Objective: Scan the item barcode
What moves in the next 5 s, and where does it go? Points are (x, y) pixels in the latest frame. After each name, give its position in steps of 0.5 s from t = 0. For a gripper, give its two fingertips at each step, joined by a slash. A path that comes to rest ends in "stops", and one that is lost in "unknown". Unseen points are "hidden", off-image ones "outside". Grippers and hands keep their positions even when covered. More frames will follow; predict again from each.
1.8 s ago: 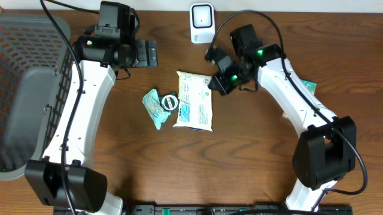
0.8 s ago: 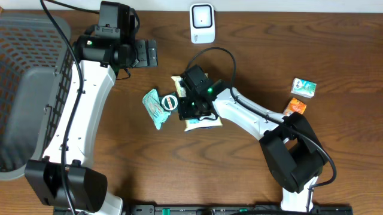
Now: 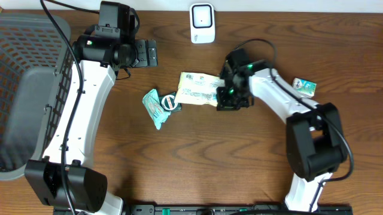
robot's left gripper: (120, 57)/(152, 54) (120, 57)/(152, 54) (120, 57)/(152, 54) (133, 57)/(155, 54) (149, 62)/(150, 62) (163, 69)/(164, 69) (187, 76)/(188, 76) (189, 85)/(189, 85) (191, 90)/(192, 90) (191, 93)/(192, 93) (191, 94)/(192, 94)
robot's right gripper: (219, 108)/(221, 108) (231, 84)/(239, 84) (230, 85)/(242, 85) (230, 85)/(244, 85) (229, 85)/(245, 85) (229, 84)/(245, 85) (229, 84)/(245, 85) (229, 84)/(245, 85) (228, 86)/(243, 88) (226, 85)/(241, 89) (214, 83)/(224, 87)

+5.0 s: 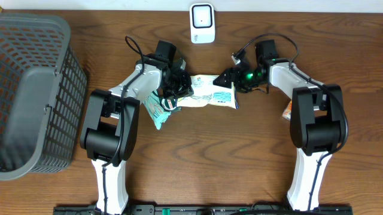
white snack bag: (207, 91) (208, 93) (214, 91) (230, 79) (237, 75) (239, 64) (215, 30) (220, 19) (220, 14) (221, 15) (223, 21)
robot's left gripper: (191, 94)/(192, 94) (191, 94)/(191, 94) (166, 74)/(171, 71) (141, 72)/(154, 66) (139, 75)/(154, 68) (134, 77)/(158, 66) stops
robot's right gripper: (214, 83)/(224, 87) (215, 88)/(215, 88) (221, 89)/(221, 89) (245, 68)/(245, 68) (248, 67)/(248, 67) (248, 56)/(249, 56) (228, 28)/(228, 28) (226, 4)/(226, 4) (215, 10)/(215, 10) (215, 11)/(215, 11) (225, 14)/(225, 14)

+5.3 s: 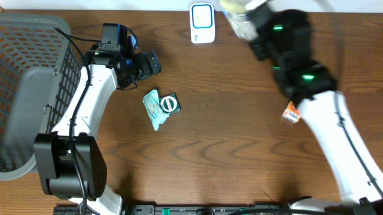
white snack bag: (241, 19) (297, 68) (310, 89) stops
dark green box with round white label: (169, 104) (169, 104) (169, 104) (169, 104) (169, 104) (169, 104) (169, 104) (169, 106) (181, 103) (196, 99) (196, 99)
robot's left gripper: (134, 77)/(158, 66) (134, 77)/(158, 66) (134, 77)/(158, 66) (134, 77)/(158, 66) (134, 77)/(158, 66) (128, 79)/(152, 67) (96, 68)/(123, 56) stops
robot's right gripper: (266, 24)/(266, 24) (320, 67)/(320, 67) (331, 72)/(356, 86) (292, 51)/(317, 58) (218, 64)/(235, 63) (176, 84)/(193, 79) (165, 95)/(182, 87) (161, 107)/(176, 98) (180, 108)/(196, 98) (197, 96)/(215, 87) (190, 83)/(210, 83)

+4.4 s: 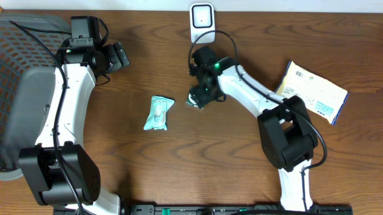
dark green box with round white label: (196, 99) (196, 99) (196, 99) (196, 99) (198, 99) (200, 106) (202, 115) stops
robot's right gripper: (198, 101)/(215, 91) (189, 82)/(209, 80) (187, 86)/(209, 87) (188, 89)/(209, 90) (190, 93)/(208, 94) (196, 101)/(209, 102) (198, 106)/(209, 113) (199, 94)/(215, 113) (196, 100)/(221, 109) (190, 109)/(217, 115) (192, 109)/(218, 118)

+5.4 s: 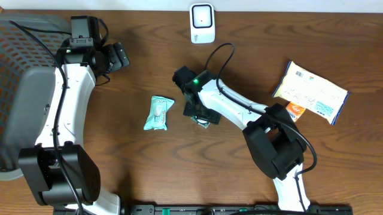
dark green box with round white label: (202, 117) (201, 116) (200, 115) (201, 118) (202, 120) (202, 122) (204, 118) (204, 106) (201, 91) (198, 76) (200, 49)
robot's right gripper: (194, 113)/(213, 119) (194, 98)/(211, 102) (192, 109)/(209, 109) (195, 112)/(216, 115) (197, 117)/(217, 120) (195, 120)/(211, 122) (200, 119)/(212, 121) (197, 98)/(205, 108) (194, 85)/(199, 98) (191, 83)/(199, 88) (198, 41)/(209, 42)

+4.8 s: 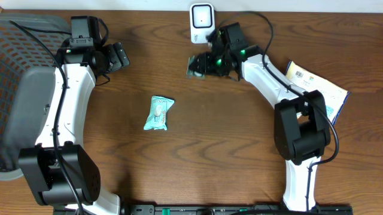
dark green box with round white label: (196, 67) (205, 20) (205, 12) (203, 13) (201, 14) (197, 18) (211, 90) (254, 100) (257, 101) (259, 101) (262, 102)
robot's right gripper: (192, 65)/(202, 67) (205, 10)/(218, 11) outside (201, 9)/(214, 8) (200, 12)/(212, 11) (192, 30)/(205, 26) (207, 92)/(219, 88) (247, 100)/(266, 98) (226, 80)/(252, 81) (164, 89)/(183, 85) (158, 104)/(171, 99)

